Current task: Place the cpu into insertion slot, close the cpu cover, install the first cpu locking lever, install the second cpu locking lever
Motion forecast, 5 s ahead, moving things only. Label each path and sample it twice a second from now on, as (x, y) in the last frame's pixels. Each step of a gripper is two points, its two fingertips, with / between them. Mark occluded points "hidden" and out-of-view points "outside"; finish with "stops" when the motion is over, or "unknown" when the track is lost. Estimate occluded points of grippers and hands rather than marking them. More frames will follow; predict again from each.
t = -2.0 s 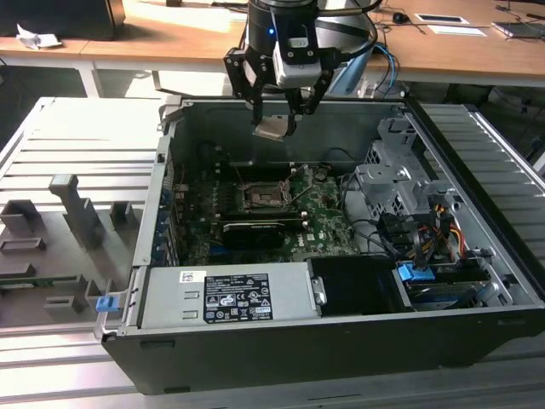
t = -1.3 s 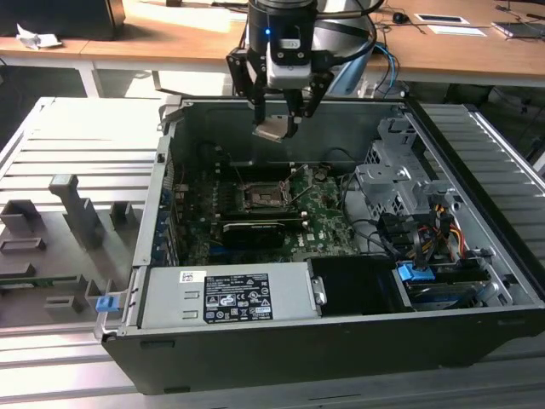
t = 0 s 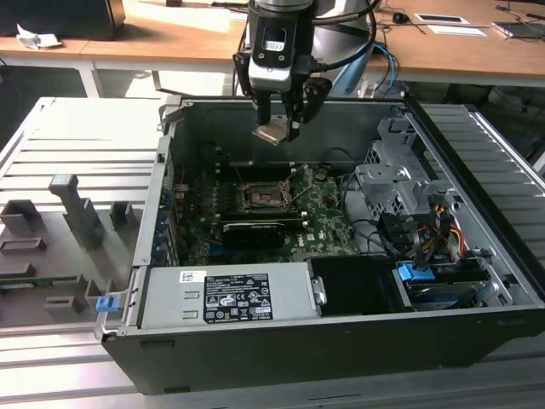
silver square CPU chip: (272, 131) (273, 132) (274, 133) (274, 134) (274, 136) (274, 138) (274, 140) stops
gripper: (290, 140)/(266, 127) (290, 141)/(267, 128) (290, 142)/(269, 128) (290, 145)/(271, 129) (289, 147)/(273, 130) (289, 149)/(273, 132) (288, 152)/(273, 136) (288, 153)/(273, 136) stops

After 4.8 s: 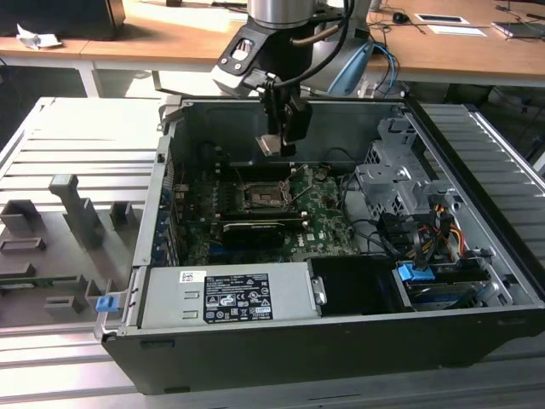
silver square CPU chip: (273, 143) (273, 144) (273, 144) (273, 145) (273, 146) (272, 148) (272, 148) (272, 149) (272, 150) (272, 153) (272, 156)
gripper: (287, 156)/(276, 138) (286, 157)/(277, 139) (286, 157)/(277, 139) (285, 158)/(278, 140) (285, 160)/(278, 141) (285, 161)/(277, 143) (284, 163)/(277, 144) (284, 163)/(277, 145) (284, 164)/(278, 145) (283, 167)/(279, 148) (283, 171)/(279, 152)

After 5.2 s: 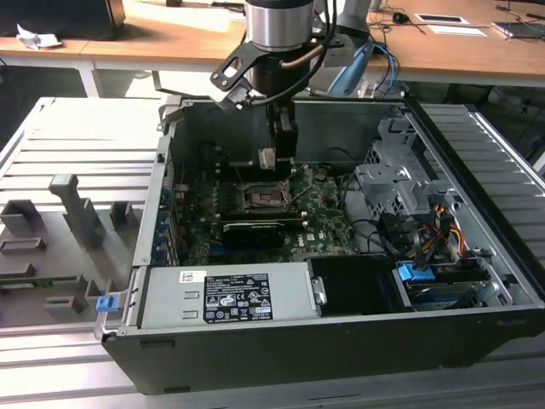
silver square CPU chip: (272, 158) (272, 160) (272, 162) (272, 163) (272, 163) (272, 164) (272, 165) (272, 165) (272, 165) stops

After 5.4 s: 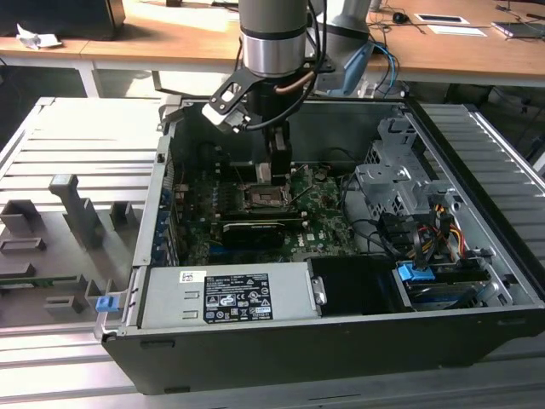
silver square CPU chip: (269, 172) (268, 175) (268, 176) (268, 177) (268, 181) (267, 186) (267, 187) (267, 189) stops
gripper: (278, 187)/(275, 168) (278, 189)/(274, 170) (278, 189)/(274, 171) (278, 189)/(274, 171) (277, 195)/(274, 176) (276, 201)/(273, 182) stops

